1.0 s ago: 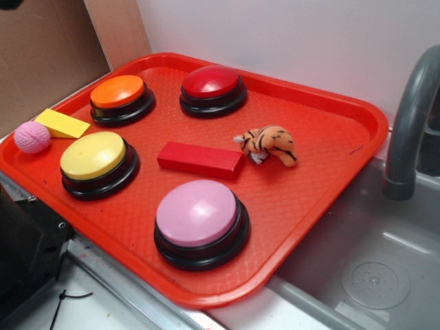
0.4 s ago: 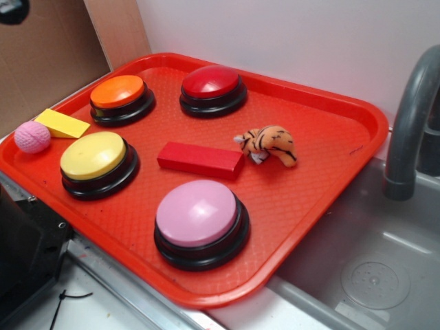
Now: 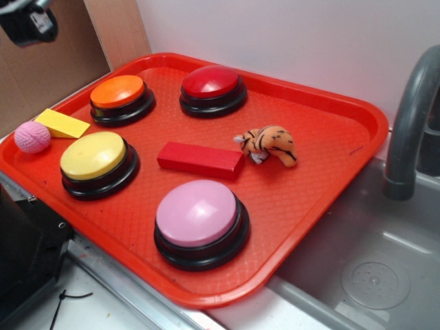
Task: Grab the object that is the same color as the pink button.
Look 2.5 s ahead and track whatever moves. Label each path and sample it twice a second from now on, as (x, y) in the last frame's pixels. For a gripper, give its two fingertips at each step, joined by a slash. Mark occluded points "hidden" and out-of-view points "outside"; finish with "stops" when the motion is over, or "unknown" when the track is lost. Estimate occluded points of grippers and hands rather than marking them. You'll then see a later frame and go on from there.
robot's right gripper: outside/(45, 41) (1, 91)/(55, 70) outside/(46, 89) (1, 132)/(51, 113) (13, 143)/(61, 127) (20, 142)/(54, 131)

